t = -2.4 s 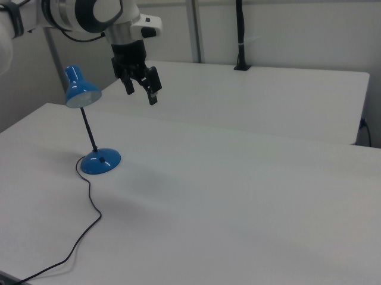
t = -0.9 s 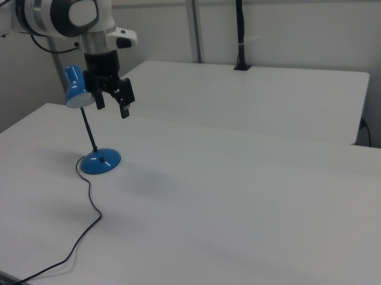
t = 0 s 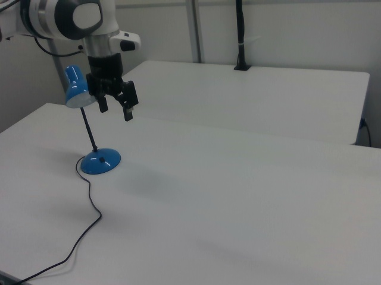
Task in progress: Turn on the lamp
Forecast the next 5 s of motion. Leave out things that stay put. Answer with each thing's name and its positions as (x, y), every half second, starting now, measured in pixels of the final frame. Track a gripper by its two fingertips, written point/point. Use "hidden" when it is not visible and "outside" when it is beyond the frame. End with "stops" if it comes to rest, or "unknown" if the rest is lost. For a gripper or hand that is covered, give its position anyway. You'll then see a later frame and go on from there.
gripper: (129, 120)/(106, 112) (128, 122)/(110, 116) (123, 125)/(123, 125) (128, 128)/(128, 128) (122, 131)/(122, 131) (112, 136)/(112, 135) (102, 143)/(102, 142) (103, 151)/(103, 151) (111, 161)/(111, 161) (125, 156)/(122, 157) (120, 152)/(120, 152)

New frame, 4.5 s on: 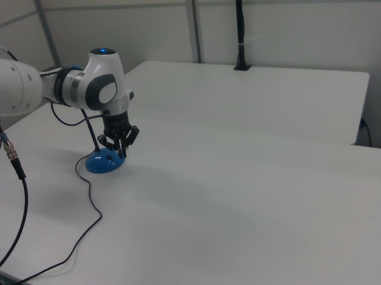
gripper: (125, 157)/(122, 158) (121, 153)/(120, 153) (117, 156)/(117, 156) (111, 159)/(111, 159) (110, 156)/(110, 156) (108, 156)/(108, 156) (108, 156)/(108, 156) (108, 156)/(108, 156) (108, 155)/(107, 155) (107, 139)/(107, 139) (119, 140)/(119, 140)

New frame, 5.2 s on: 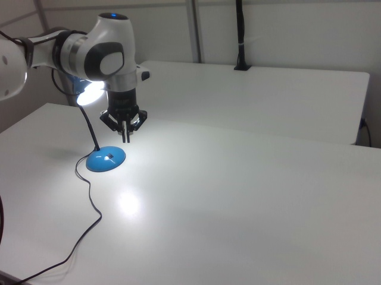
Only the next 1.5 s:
gripper: (127, 142)/(126, 142) (147, 133)/(128, 128) (145, 132)/(123, 124) (144, 137)/(122, 129)

